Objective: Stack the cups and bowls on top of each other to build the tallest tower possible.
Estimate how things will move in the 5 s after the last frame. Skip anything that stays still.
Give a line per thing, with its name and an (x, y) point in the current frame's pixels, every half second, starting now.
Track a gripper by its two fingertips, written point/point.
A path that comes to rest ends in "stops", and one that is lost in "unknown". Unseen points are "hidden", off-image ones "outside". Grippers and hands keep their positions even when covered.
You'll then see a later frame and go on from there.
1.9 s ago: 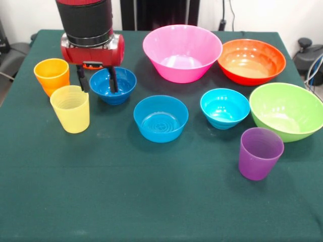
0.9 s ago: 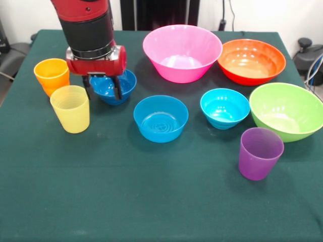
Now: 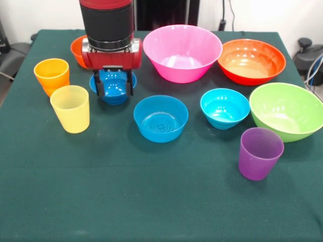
gripper: (127, 95)/(105, 95) (115, 93)/(93, 92) (106, 94)/(86, 93) (102, 95)/(82, 94) (110, 99)/(90, 98) (112, 100)/(93, 99) (107, 98)/(88, 97) (100, 96)/(80, 95) (99, 96)/(79, 96) (103, 97)/(83, 97) (106, 99)/(86, 99)

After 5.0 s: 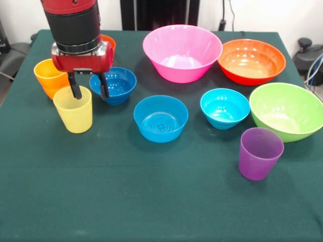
yellow plastic cup: (74, 109) (75, 109) (79, 109) (82, 110) (70, 111) (68, 113) (76, 103) (81, 96) (80, 92) (95, 85) (124, 78)
gripper: (105, 98)/(85, 98) (113, 102)/(94, 102) (115, 103)/(97, 104) (108, 106)/(92, 107) (85, 113)/(85, 113) (88, 113)/(88, 113) (98, 103)/(98, 103) (102, 97)/(102, 97) (102, 93)/(102, 93) (121, 85)/(121, 85) (146, 82)/(146, 82)

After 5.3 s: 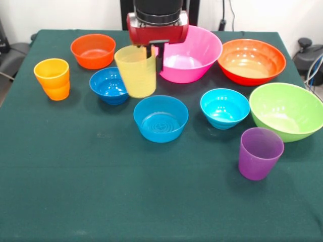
yellow plastic cup: (137, 71) (135, 62) (130, 61) (129, 61) (129, 60) (133, 58) (141, 59) (148, 64) (147, 67) (145, 67) (151, 65)
gripper: (158, 71)/(158, 71) (155, 63)/(155, 63) (151, 63)/(151, 63) (151, 63)/(151, 63) (149, 62)/(149, 62) (153, 61)/(153, 61) (163, 61)/(163, 61) (168, 68)/(168, 68) (166, 72)/(166, 72) (164, 70)/(164, 70) (170, 69)/(170, 69)

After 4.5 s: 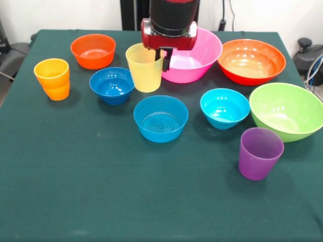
yellow plastic cup: (145, 67) (151, 65) (150, 64) (153, 68) (160, 75) (163, 78) (161, 89) (164, 99) (163, 104) (161, 106) (161, 106)
translucent blue flat-bottomed bowl: (161, 118) (161, 118) (161, 118) (161, 118) (161, 118) (159, 112) (161, 110) (165, 116) stops
gripper: (164, 71)/(164, 71) (170, 69)/(170, 69) (169, 68)/(169, 68) (169, 70)/(169, 70) (177, 79)/(177, 79) (180, 83)/(180, 83) (177, 87)/(174, 87) (184, 96)/(165, 93) (184, 105)/(165, 102) (190, 108)/(171, 105) (192, 108)/(173, 105)

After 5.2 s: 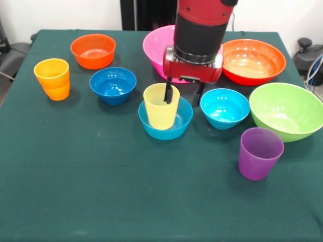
gripper: (193, 108)/(173, 105) (190, 85)/(168, 81) (175, 60)/(152, 55) (210, 83)/(188, 79) (218, 100)/(198, 97) (215, 106)/(195, 103) (215, 90)/(193, 86) (212, 78)/(189, 73) (216, 82)/(194, 78) (221, 87)/(200, 83) (218, 88)/(197, 84)

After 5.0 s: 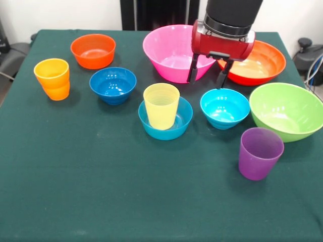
gripper: (217, 88)/(196, 84) (216, 88)/(195, 84) (216, 88)/(195, 84) (216, 88)/(195, 84) (210, 90)/(189, 85) (180, 79)/(160, 74) (160, 68)/(140, 63) (153, 71)/(133, 66) (156, 67)/(136, 63) (149, 56)/(131, 52) (131, 43)/(112, 39)

